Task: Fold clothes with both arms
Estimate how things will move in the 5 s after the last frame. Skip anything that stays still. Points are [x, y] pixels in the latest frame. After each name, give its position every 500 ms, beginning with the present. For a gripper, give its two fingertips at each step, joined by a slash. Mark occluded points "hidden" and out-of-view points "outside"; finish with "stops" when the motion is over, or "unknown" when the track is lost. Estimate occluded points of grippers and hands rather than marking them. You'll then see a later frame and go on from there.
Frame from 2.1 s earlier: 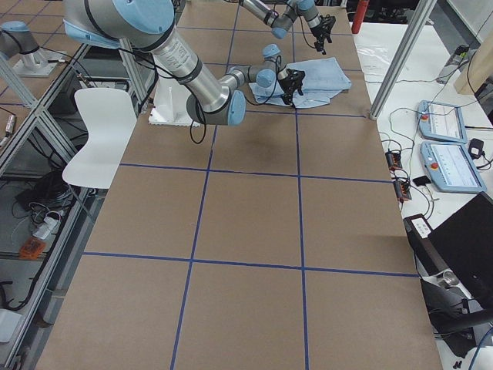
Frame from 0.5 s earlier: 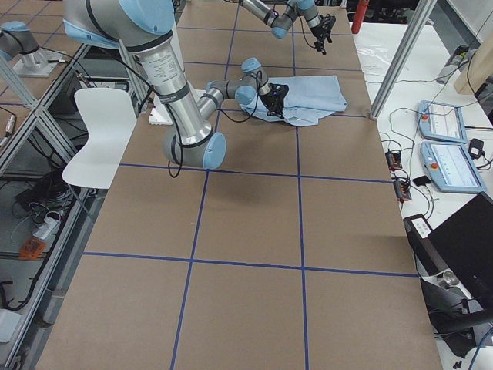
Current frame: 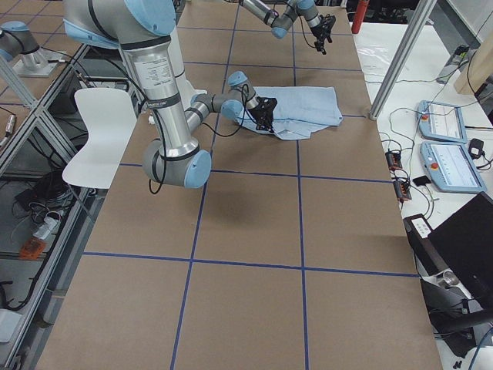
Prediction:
robot's right gripper: [273, 132]/[273, 132] [277, 130]/[275, 134] [276, 115]/[276, 127] [268, 103]/[271, 112] [261, 103]/[266, 110] [253, 107]/[258, 113] [250, 110]/[254, 115] [250, 112]/[253, 115] [254, 116]/[254, 117] [255, 130]/[256, 131] [261, 123]/[264, 129]

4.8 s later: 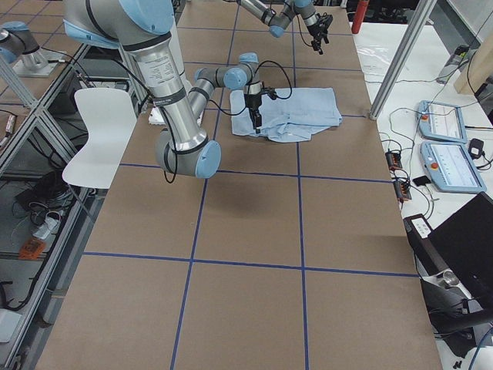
robot's left gripper: [327, 45]/[322, 55] [326, 45]/[320, 55] [323, 44]/[318, 54] [323, 44]/[317, 54] [323, 44]/[317, 54] [323, 44]/[318, 54] [323, 45]/[317, 55] [318, 48]/[313, 56] [289, 59]/[284, 65] [256, 76]/[253, 82] [242, 85]/[238, 91]
robot's right gripper: [256, 130]/[258, 134] [270, 112]/[275, 122] [281, 110]/[285, 118] [282, 113]/[286, 120] [284, 118]/[284, 118] [289, 126]/[289, 126] [288, 132]/[289, 136] [288, 115]/[290, 127] [280, 115]/[280, 131] [276, 120]/[276, 136] [276, 118]/[276, 135]

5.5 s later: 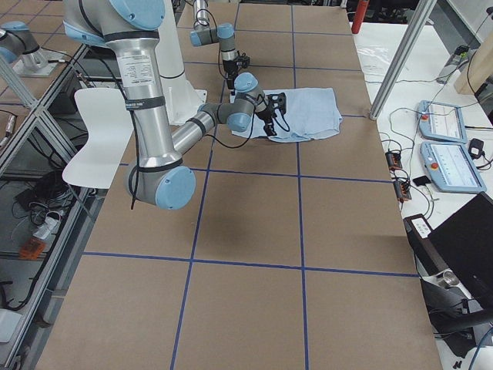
robot's right gripper: [276, 118]/[275, 135] [275, 118]/[275, 134] [275, 118]/[275, 134] [275, 118]/[275, 135] [275, 119]/[274, 136] [268, 111]/[261, 125] [251, 109]/[241, 120] [247, 112]/[235, 123] [244, 113]/[233, 123] [242, 115]/[231, 124] [242, 117]/[234, 124]

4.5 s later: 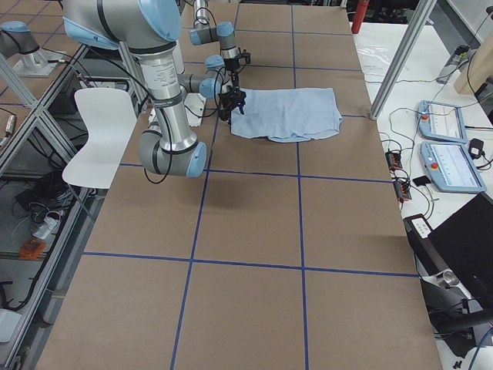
light blue shirt: [285, 115] [286, 115] [287, 115] [284, 113] [270, 111] [263, 109] [270, 109] [275, 110] [276, 111] stops
robot's left gripper: [238, 93]/[238, 93] [238, 93]/[238, 93] [238, 93]/[238, 93] [236, 87]/[236, 87] [227, 67]/[227, 67] [232, 56]/[232, 56] [260, 58]/[260, 58] [283, 70]/[283, 70] [291, 79]/[291, 79] [293, 84]/[293, 84] [294, 85]/[294, 85]
robot's right gripper: [242, 115]/[231, 124] [242, 117]/[234, 124] [239, 120]/[239, 120] [242, 109]/[242, 109] [234, 89]/[233, 89] [236, 82]/[236, 82] [254, 80]/[254, 80] [277, 91]/[276, 91] [290, 97]/[290, 97] [296, 103]/[295, 104] [297, 105]/[296, 105]

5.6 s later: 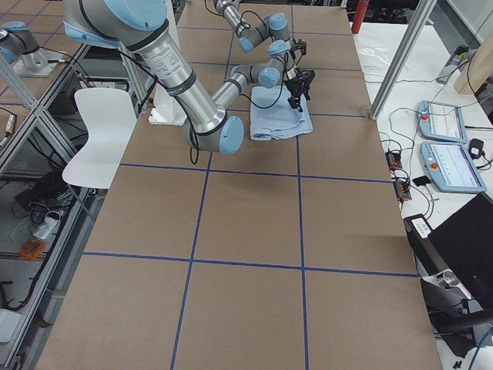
robot's left gripper: [295, 79]/[294, 86] [292, 82]/[291, 91] [299, 82]/[299, 92] [310, 73]/[311, 84] [307, 63]/[305, 71] [304, 58]/[302, 66] [304, 57]/[302, 64] [304, 57]/[302, 64] [304, 57]/[301, 64] [299, 54]/[296, 61] [291, 39]/[285, 47]
robot's right gripper: [308, 101]/[302, 111] [309, 103]/[302, 116] [309, 104]/[302, 117] [307, 107]/[300, 120] [290, 107]/[284, 121] [268, 112]/[262, 125] [263, 117]/[257, 130] [260, 119]/[254, 133] [264, 115]/[259, 129] [283, 119]/[282, 133] [295, 161]/[300, 178]

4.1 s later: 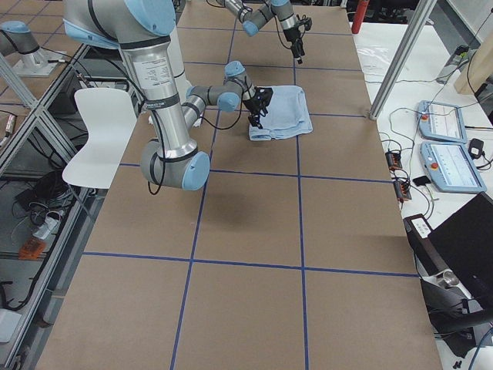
robot's left gripper: [303, 57]/[301, 64] [297, 52]/[294, 59] [291, 34]/[285, 42] [287, 5]/[280, 13] outside/[276, 6] outside/[268, 1] outside stops
robot's right gripper: [267, 114]/[262, 128] [288, 124]/[287, 138] [294, 175]/[302, 193] [271, 240]/[277, 267] [248, 258]/[249, 286] stops

